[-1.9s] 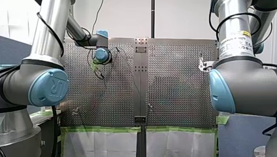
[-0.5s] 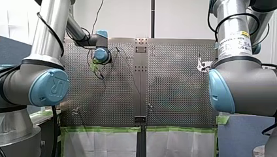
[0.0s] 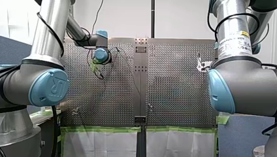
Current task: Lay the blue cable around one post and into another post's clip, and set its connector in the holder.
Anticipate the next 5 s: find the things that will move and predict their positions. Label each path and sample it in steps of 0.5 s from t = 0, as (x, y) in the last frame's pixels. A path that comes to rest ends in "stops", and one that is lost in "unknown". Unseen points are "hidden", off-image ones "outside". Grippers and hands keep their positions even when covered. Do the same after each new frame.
thin blue cable: (116, 81) (116, 81) (116, 81) (116, 80) (116, 80) (116, 79) (116, 78) (116, 77) stops
robot's left gripper: (109, 59) (110, 61) (107, 58) (105, 58) (106, 56) (112, 55) (111, 53) (110, 49) (112, 45) (111, 39) (112, 42)

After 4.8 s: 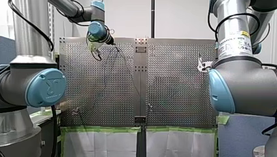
robot's left gripper: (111, 41) (113, 38) (114, 35) (114, 40) (112, 43) (111, 43) (112, 43) (112, 42) (112, 43) (113, 42) (118, 52)

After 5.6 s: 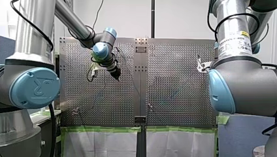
robot's left gripper: (119, 76) (117, 85) (113, 93) (109, 99) (108, 101) (111, 95) (112, 89) (110, 85) stops

